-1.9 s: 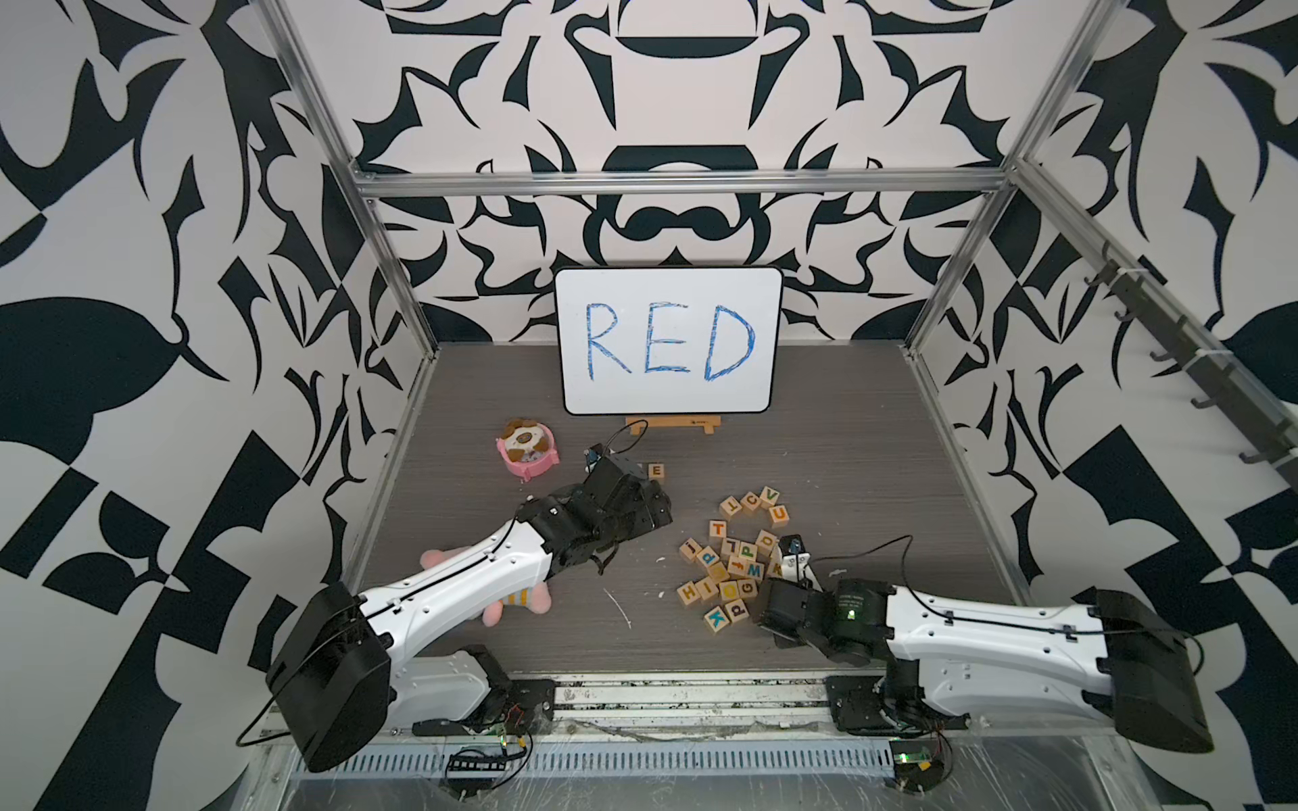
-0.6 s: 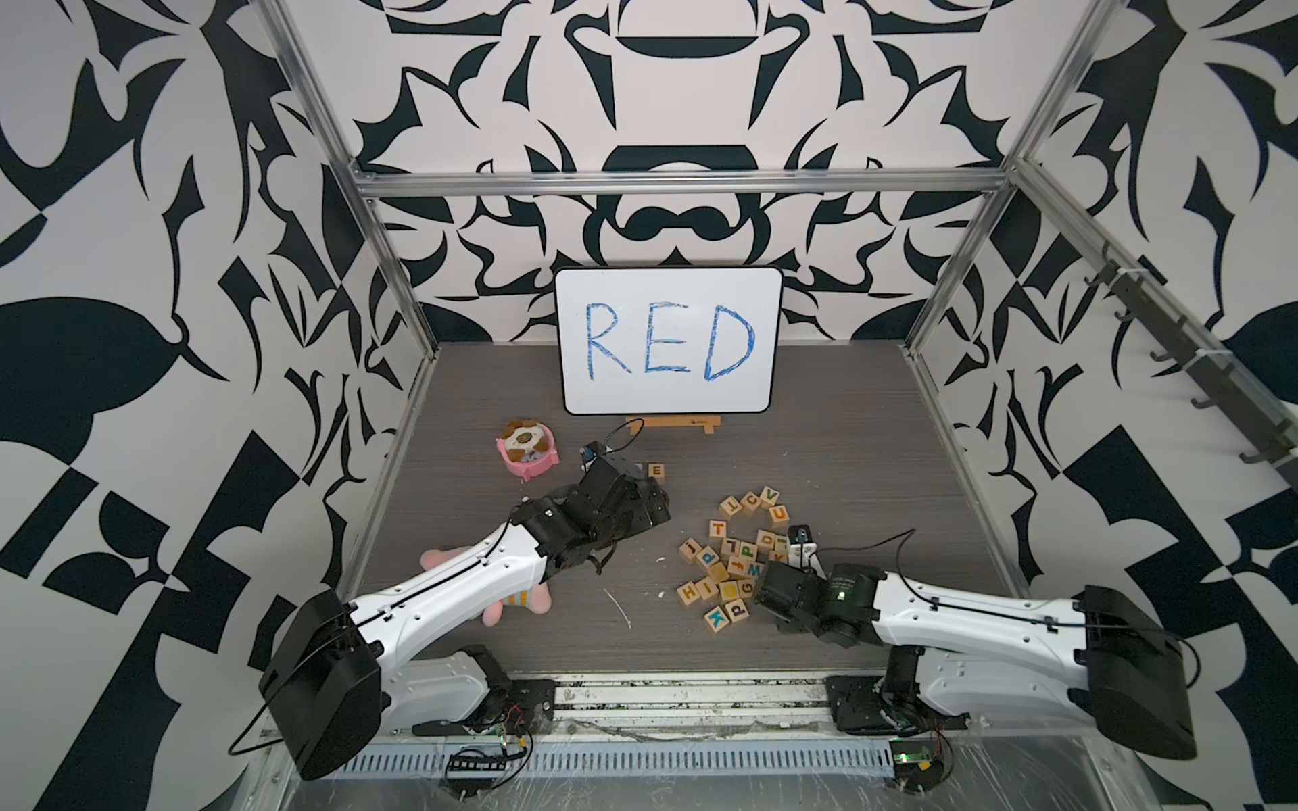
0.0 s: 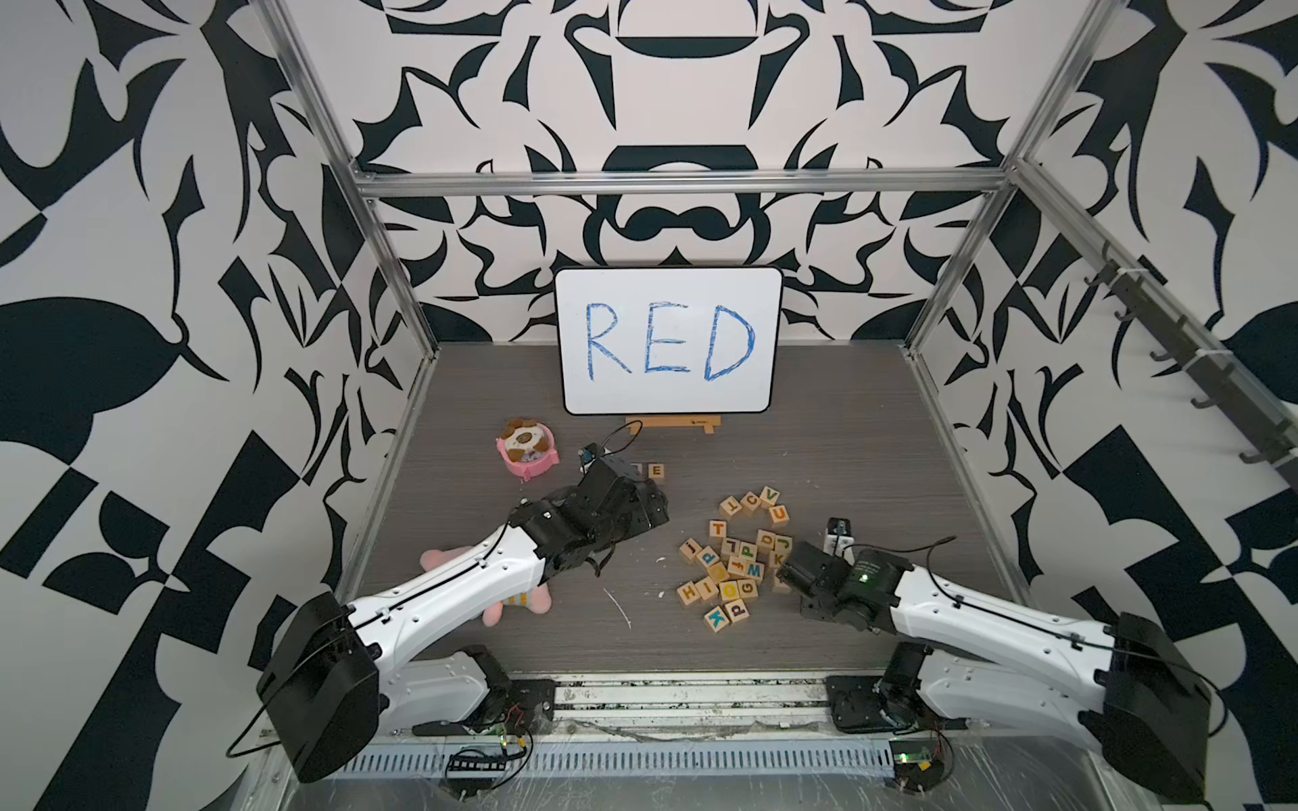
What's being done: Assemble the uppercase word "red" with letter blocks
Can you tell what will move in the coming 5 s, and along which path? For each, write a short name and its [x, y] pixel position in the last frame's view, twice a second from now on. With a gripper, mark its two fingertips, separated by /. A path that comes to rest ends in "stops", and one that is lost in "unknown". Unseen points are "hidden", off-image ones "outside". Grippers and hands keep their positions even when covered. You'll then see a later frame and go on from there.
left gripper: [623, 478]/[645, 487] [620, 481]/[643, 489] [619, 482]/[642, 490] [619, 483]/[641, 491] [617, 484]/[639, 492] [617, 485]/[639, 493] [617, 485]/[639, 493] [617, 485]/[639, 493] [615, 485]/[637, 493] [607, 486]/[629, 494] [596, 488]/[619, 496]
right gripper: [781, 576]/[793, 560] [795, 566]/[811, 547] [795, 563]/[811, 546] [795, 560]/[811, 544] [793, 556]/[810, 542] [792, 554]/[808, 540] [788, 549]/[803, 537] [794, 543]/[808, 531] [778, 516]/[791, 504] [726, 485]/[740, 477] [683, 470]/[699, 467]

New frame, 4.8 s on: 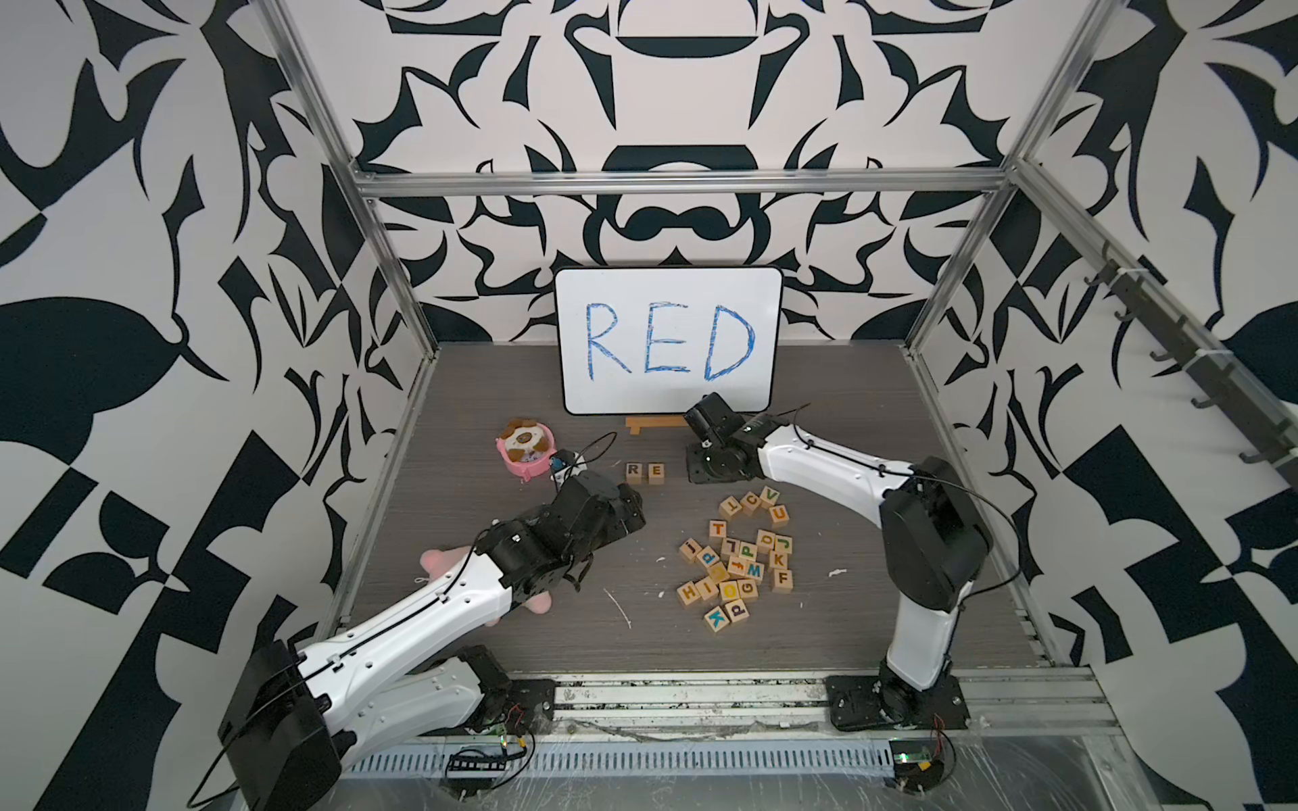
left gripper: [600, 487]/[623, 495] [592, 490]/[614, 498] [588, 491]/[610, 499] [586, 491]/[609, 499] [586, 491]/[609, 499] [586, 493]/[609, 501] [587, 491]/[609, 499] [587, 481]/[609, 489] [550, 467]/[573, 472] [494, 455]/[516, 456] [466, 461]/[488, 461]
right gripper: [692, 470]/[708, 466] [673, 470]/[689, 468] [669, 472]/[685, 470] [669, 472]/[686, 470] [667, 472]/[688, 470] [665, 469]/[689, 467] [666, 461]/[690, 458] [690, 448]/[712, 443] [746, 458]/[769, 453] [790, 470]/[813, 467] [825, 472]/[850, 472]

